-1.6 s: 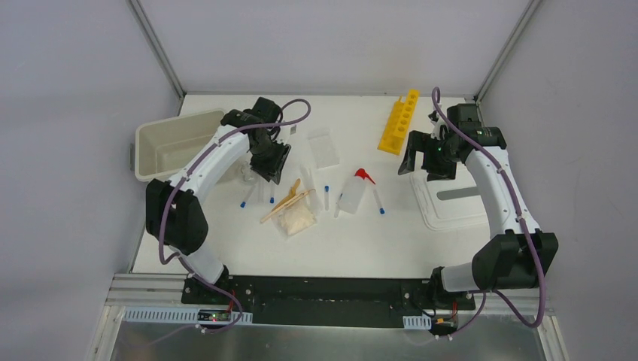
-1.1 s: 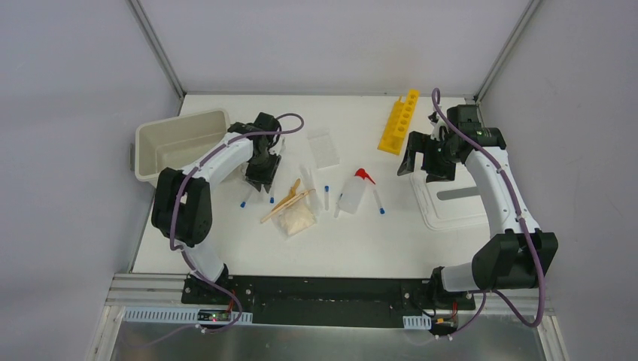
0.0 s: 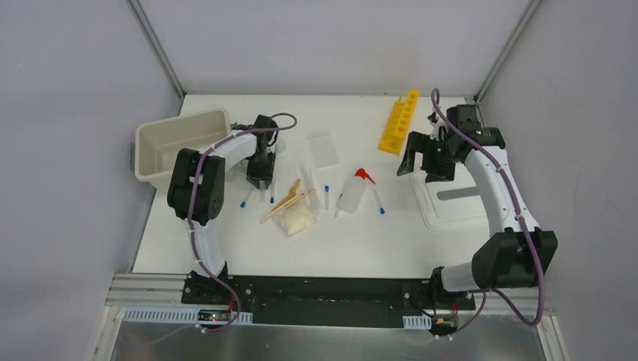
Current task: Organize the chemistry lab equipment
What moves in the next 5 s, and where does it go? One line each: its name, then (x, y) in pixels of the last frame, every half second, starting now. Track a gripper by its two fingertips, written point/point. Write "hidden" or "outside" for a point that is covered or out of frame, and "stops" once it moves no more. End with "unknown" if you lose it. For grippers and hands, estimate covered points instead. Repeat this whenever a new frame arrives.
clear glass test tube: (262, 188) (271, 179) (282, 171) (302, 176) (305, 178) (303, 178) (309, 173) (385, 123) (408, 106) stops
robot's left gripper: (259, 186)/(266, 187) (263, 181)/(267, 181) (289, 154)/(293, 153) (310, 159)/(313, 157) (311, 166)/(313, 163) (312, 165)/(314, 161) (293, 156)/(305, 133) (269, 133)/(284, 116) stops
robot's right gripper: (399, 173)/(425, 179) (400, 174)/(426, 178) (401, 168)/(428, 157) (338, 195)/(344, 161) (307, 184)/(306, 164) (303, 180)/(303, 174) (313, 171)/(314, 165) (403, 90)/(409, 89) (419, 86)/(425, 87) (423, 87)/(428, 88) (421, 92)/(426, 92)

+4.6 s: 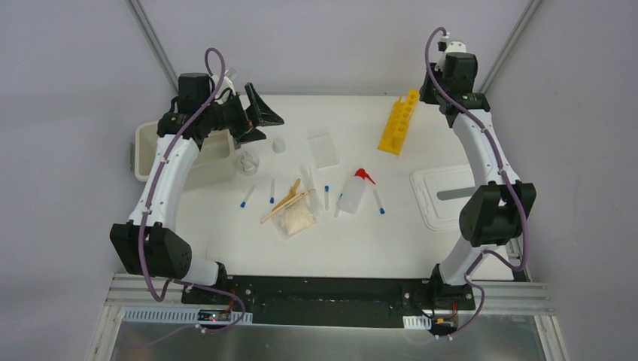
clear glass test tube: (410, 106) (409, 107) (408, 110) (415, 114) (430, 116) (451, 113) (452, 113) (455, 109) (455, 109) (455, 109) hidden
yellow test tube rack: (399, 123) (398, 123) (398, 124) (405, 127) (417, 127) (432, 125) stops
robot's left gripper: (266, 134)/(283, 119) (267, 135)/(284, 120) (267, 135)/(284, 120) (266, 135)/(283, 120) (265, 135)/(283, 120) (265, 135)/(283, 121) (265, 138)/(283, 123) (263, 138)/(282, 126) (255, 142)/(280, 139) (263, 160)/(287, 173) (267, 158)/(288, 172)
robot's right gripper: (422, 90)/(428, 91) (420, 92)/(425, 92) (416, 95)/(421, 96) (414, 107)/(419, 107) (432, 107)/(436, 107) (451, 105)/(456, 105) (450, 105)/(455, 105) (441, 103)/(466, 104) (446, 81)/(477, 81) (415, 146)/(444, 142) (409, 170)/(436, 170)

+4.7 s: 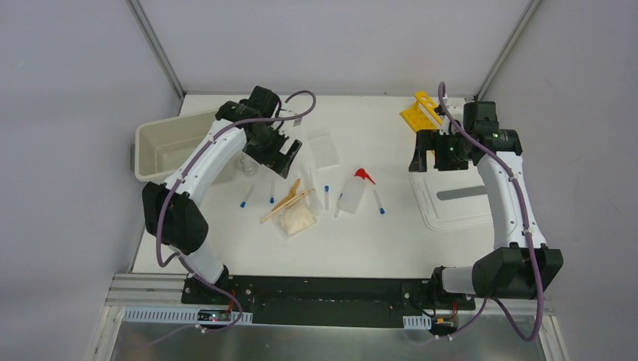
clear plastic tube rack: (323, 149) (323, 149) (323, 149) (332, 146) (360, 144) (372, 141) (373, 141) (374, 140) (389, 151) (398, 157) (399, 157)
robot's left gripper: (264, 161)/(286, 176) (281, 147)/(300, 157) (297, 151)/(310, 159) (315, 147)/(321, 158) (362, 149)/(364, 163) (314, 114)/(330, 131) (297, 130)/(314, 148) (296, 133)/(314, 150) (294, 140)/(312, 156) (291, 142)/(310, 157) (288, 144)/(308, 160)
robot's right gripper: (411, 168)/(438, 167) (402, 168)/(428, 170) (399, 167)/(424, 169) (419, 161)/(443, 168) (425, 161)/(448, 169) (382, 140)/(407, 141) (365, 144)/(389, 138) (365, 148)/(387, 141) (384, 161)/(404, 156) (387, 155)/(412, 150) (382, 201)/(399, 199)

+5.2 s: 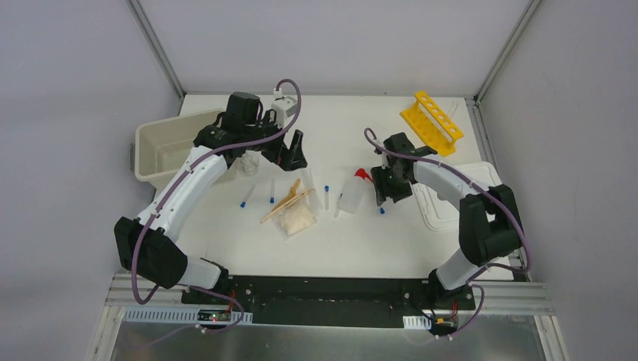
blue-capped tube: (379, 201) (384, 200) (377, 204) (356, 214) hidden (341, 180) (349, 174) (350, 174) (351, 174) hidden hidden
robot's left gripper: (288, 148)/(307, 163) (286, 152)/(305, 168) (297, 150)/(304, 181) (343, 190)/(331, 214) (344, 210)/(341, 216) (335, 189)/(336, 191) (347, 181)/(348, 183) (349, 183)/(351, 185) (341, 175)/(351, 190) (289, 147)/(311, 159) (281, 144)/(305, 156)
robot's right gripper: (378, 203)/(393, 200) (378, 202)/(384, 201) (375, 196)/(376, 196) (349, 213)/(349, 213) (344, 220)/(345, 220) (362, 169)/(372, 175) (356, 163)/(363, 167) (356, 165)/(359, 166) (361, 161)/(363, 162) (400, 127)/(402, 127) (390, 126)/(393, 126)

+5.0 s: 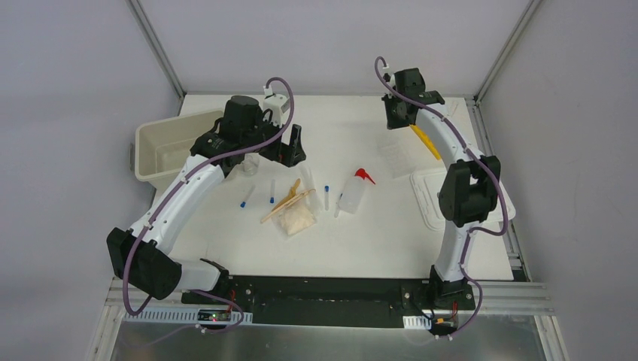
blue-capped tube: (327, 197) (327, 197) (327, 197) (327, 197) (327, 197) (327, 197) (327, 197) (324, 196) (335, 175) (342, 180) (343, 180)
robot's left gripper: (281, 144)/(305, 156) (280, 144)/(304, 155) (280, 144)/(304, 156) (281, 150)/(305, 161) (314, 181)/(323, 185) (322, 196)/(328, 198) (323, 197)/(330, 199) (325, 194)/(326, 195) (336, 168)/(337, 168) (342, 183)/(343, 184) (343, 180)/(343, 181)
robot's right gripper: (390, 126)/(392, 126) (387, 130)/(389, 130) (388, 133)/(391, 133) (385, 137)/(395, 136) (382, 123)/(398, 123) (394, 123)/(411, 124) (395, 128)/(411, 129) (392, 128)/(408, 130) (373, 137)/(383, 142) (344, 161)/(352, 166) (344, 170)/(351, 173)

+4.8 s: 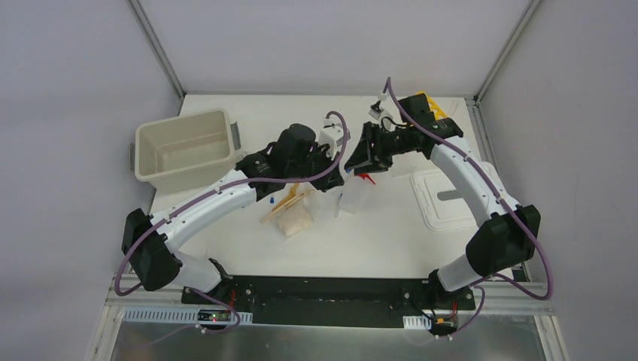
blue-capped tube: (343, 179) (343, 180) hidden hidden hidden hidden (407, 136) (404, 139) stops
robot's left gripper: (342, 180)/(343, 181) (343, 182)/(343, 183) (315, 165)/(339, 183) (299, 159)/(325, 170) (298, 158)/(325, 169) (298, 157)/(324, 167) (297, 157)/(323, 166) (297, 157)/(323, 166) (304, 174)/(326, 181) (327, 208)/(340, 217) (330, 205)/(337, 209)
robot's right gripper: (345, 168)/(353, 172) (346, 172)/(348, 172) (401, 135)/(402, 135) (421, 123)/(421, 123) (414, 124)/(415, 124) (409, 127)/(409, 127) (407, 126)/(408, 126) (406, 131)/(406, 131) (398, 133)/(411, 133) (415, 110)/(431, 112) (413, 121)/(428, 124)

